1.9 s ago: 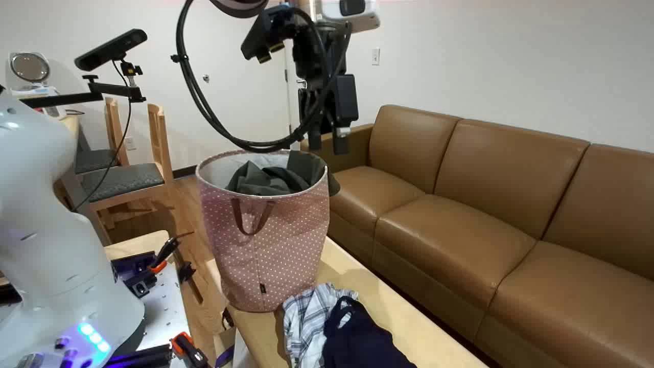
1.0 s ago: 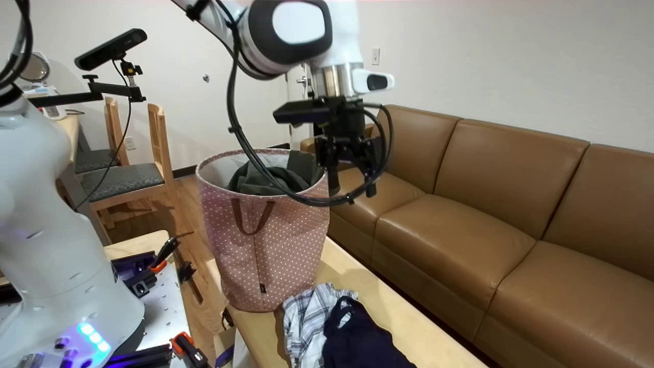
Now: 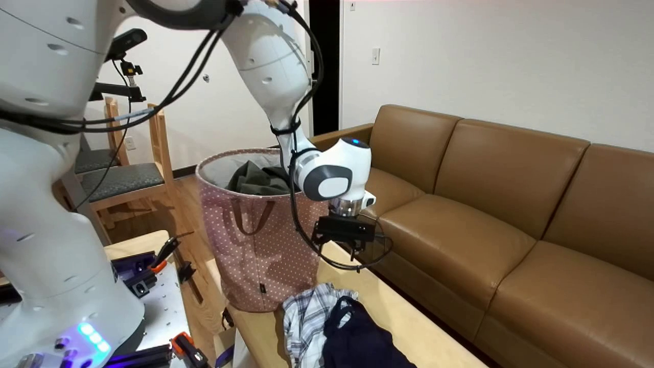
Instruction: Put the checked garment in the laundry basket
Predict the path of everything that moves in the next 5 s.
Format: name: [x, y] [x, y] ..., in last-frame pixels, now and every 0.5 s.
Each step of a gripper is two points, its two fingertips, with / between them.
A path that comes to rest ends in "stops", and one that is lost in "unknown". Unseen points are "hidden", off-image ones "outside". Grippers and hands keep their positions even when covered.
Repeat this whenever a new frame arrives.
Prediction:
gripper: [350, 260]/[321, 255] [350, 266]/[321, 260] [330, 291]/[305, 278] [308, 319]/[287, 300] [306, 339]/[284, 321] [322, 350]/[295, 340] [334, 330]/[306, 332] [340, 301]/[315, 307] [330, 296]/[305, 300] [325, 303]/[309, 302] [322, 302]/[317, 302]

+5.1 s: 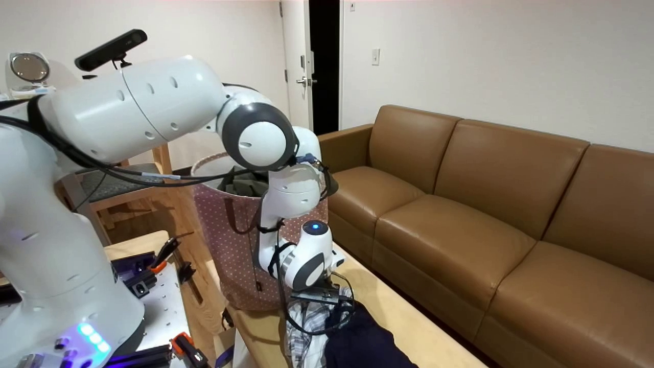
checked shirt: [314, 330] [314, 326] [314, 320] [318, 305] [324, 285] [329, 268] [318, 259] [300, 254] [285, 248] [282, 230] [270, 193]
gripper: [322, 302]/[318, 302] [323, 290]/[319, 290] [321, 288]/[317, 287] [332, 247]/[328, 247] [329, 230]/[325, 231] [338, 219]/[334, 219] [340, 213]/[336, 213] [315, 214]/[311, 214] [287, 179]/[283, 178] [283, 165]/[279, 164] [255, 96]/[252, 97]

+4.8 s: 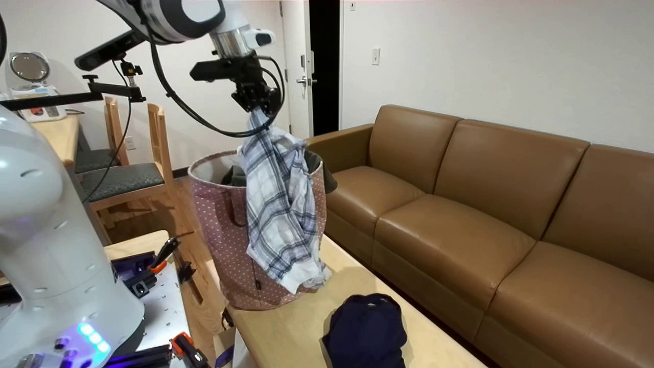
checked shirt: [281, 204] [254, 175] [234, 155] [251, 183] [254, 198] [255, 204] [255, 210] stops
gripper: [269, 126]/[265, 126] [228, 60]/[225, 62] [216, 57]/[213, 58] [259, 114]/[256, 115] [265, 143]/[261, 144] [262, 154]/[258, 154] [256, 195]/[253, 194] [263, 191]/[249, 188] [263, 155]/[238, 151] [274, 151]/[249, 143] [290, 160]/[261, 158]

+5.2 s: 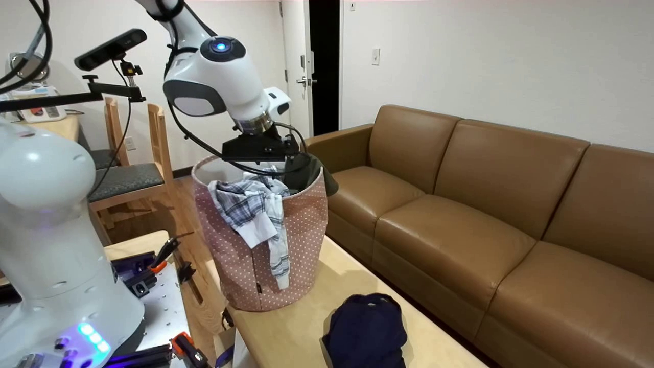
checked shirt: [254, 211] [254, 211] [254, 211] [254, 211] [255, 210] [258, 207] [266, 202] [272, 198] [288, 172] [265, 160] [260, 163]
gripper: [290, 162]/[260, 162] [287, 162]/[257, 162] [293, 187]/[263, 181] [279, 215]/[246, 211] [279, 223]/[249, 227] [294, 202]/[272, 212] [301, 202]/[290, 206] [300, 200]/[298, 200] [305, 131]/[303, 131] [260, 91]/[258, 91] [254, 128]/[252, 128]

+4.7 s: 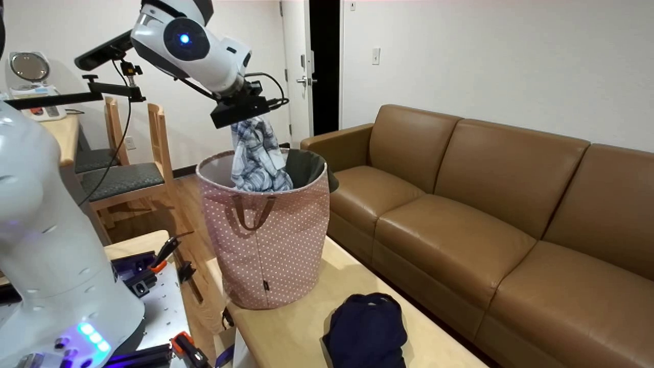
checked shirt: [260, 159] [261, 165] [261, 173] [259, 184] [260, 189] [262, 196] [256, 215] [250, 223] [250, 220] [253, 217] [254, 217]
pink polka-dot laundry basket: [265, 226] [265, 226] [265, 226] [265, 226] [265, 226] [265, 227] [258, 230] [252, 233] [253, 232] [257, 231] [259, 230]
gripper: [249, 102]/[247, 103] [254, 126]/[253, 126] [259, 137]/[257, 137] [254, 172]/[252, 171] [254, 183]/[253, 182] [266, 199]/[265, 199] [262, 242]/[260, 242] [246, 263]/[237, 256] [250, 243]/[236, 235] [258, 216]/[246, 208] [268, 199]/[257, 191]

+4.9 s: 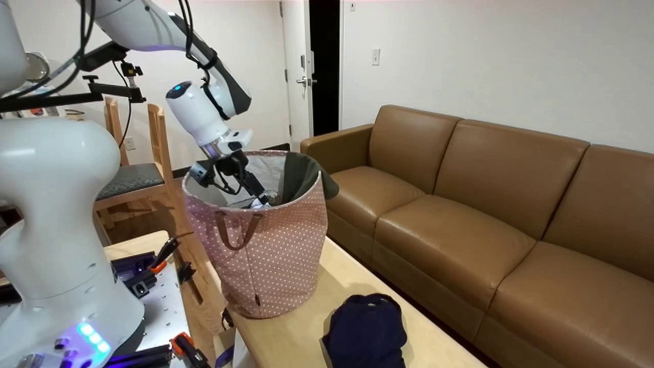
gripper: [266, 202]/[254, 194] [272, 195]/[262, 186] [273, 197]/[264, 188] [286, 206]/[279, 193] [293, 212]/[287, 197] [305, 221]/[299, 202] [298, 253]/[293, 231] [296, 254]/[291, 232] [259, 273]/[253, 249] [249, 273]/[243, 249] [255, 271]/[248, 247]

